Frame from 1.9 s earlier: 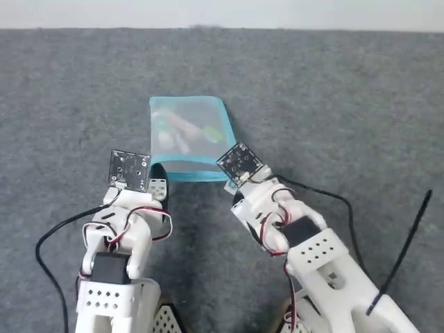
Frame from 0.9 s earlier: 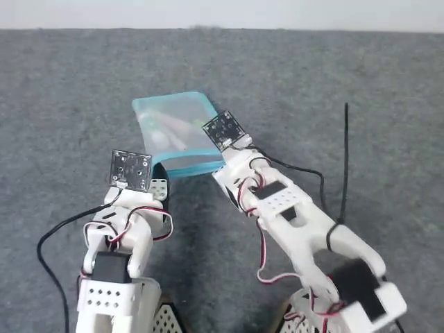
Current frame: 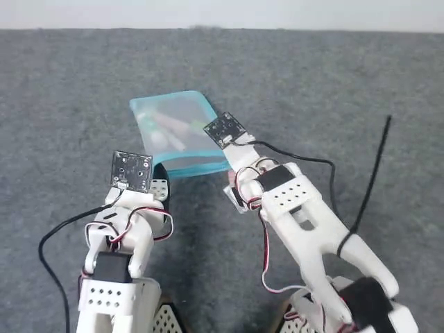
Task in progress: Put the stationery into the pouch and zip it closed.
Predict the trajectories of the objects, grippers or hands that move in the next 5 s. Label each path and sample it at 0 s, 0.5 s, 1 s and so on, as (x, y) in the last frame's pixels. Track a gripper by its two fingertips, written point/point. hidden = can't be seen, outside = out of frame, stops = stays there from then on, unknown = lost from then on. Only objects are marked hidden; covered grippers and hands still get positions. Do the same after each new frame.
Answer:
blue-trimmed mesh zipper pouch: (181, 134) (182, 134) (180, 134) (177, 134) (188, 136) (194, 137) (198, 139) (201, 139) (204, 140) (207, 141) (222, 151)
left gripper: (153, 164)/(159, 163) (156, 165)/(161, 163) (159, 165)/(165, 164) (159, 166)/(165, 165) (160, 167)/(166, 167) (161, 167)/(167, 166) (162, 166)/(167, 165) (163, 166)/(168, 165) stops
right gripper: (231, 169)/(237, 164) (233, 174)/(239, 169) (226, 165)/(232, 160) (228, 166)/(234, 162) (243, 176)/(248, 172) (247, 180)/(253, 176) (245, 179)/(251, 174) (239, 179)/(246, 174) (233, 179)/(239, 175) (227, 180)/(233, 175) (201, 198)/(206, 192)

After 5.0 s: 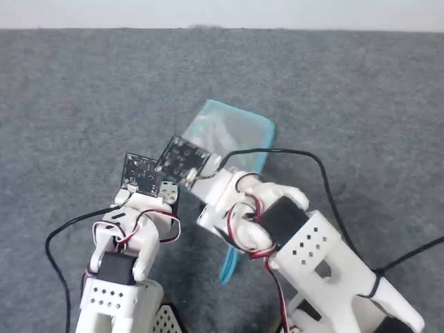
blue-trimmed mesh zipper pouch: (222, 151) (225, 153) (225, 152) (223, 151) (221, 146) (227, 132) (234, 119) (232, 127) (230, 136) (231, 141) (247, 136)
left gripper: (166, 166)/(171, 166) (168, 169)/(174, 169) (168, 169)/(174, 169) (168, 168)/(174, 169) (167, 165)/(176, 167) (173, 161)/(197, 168) (195, 177)/(224, 191) (193, 176)/(216, 187) (192, 175)/(208, 182) (189, 173)/(200, 177) (182, 169)/(188, 169)
right gripper: (201, 198)/(206, 192) (198, 200)/(204, 194) (223, 201)/(259, 178) (221, 194)/(249, 160) (235, 179)/(246, 167) (256, 155)/(262, 150) (264, 150)/(270, 146) (260, 160)/(267, 155) (257, 170)/(263, 164) (258, 176)/(265, 171) (280, 170)/(287, 166)

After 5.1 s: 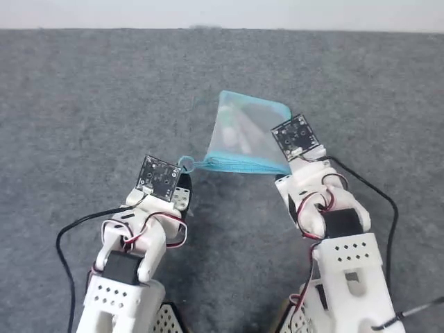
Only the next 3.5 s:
blue-trimmed mesh zipper pouch: (250, 135) (263, 148) (267, 155) stops
left gripper: (180, 168)/(185, 168) (190, 175)/(209, 184) (179, 172)/(208, 181) (155, 162)/(192, 164) (131, 153)/(175, 148) (128, 162)/(173, 159) (130, 177)/(174, 178) (135, 201)/(141, 204)
right gripper: (284, 169)/(291, 164) (293, 189)/(300, 186) (298, 200)/(305, 197) (300, 204)/(307, 201) (303, 208)/(310, 205) (302, 213)/(309, 210) (301, 217)/(307, 214) (305, 219)/(312, 216)

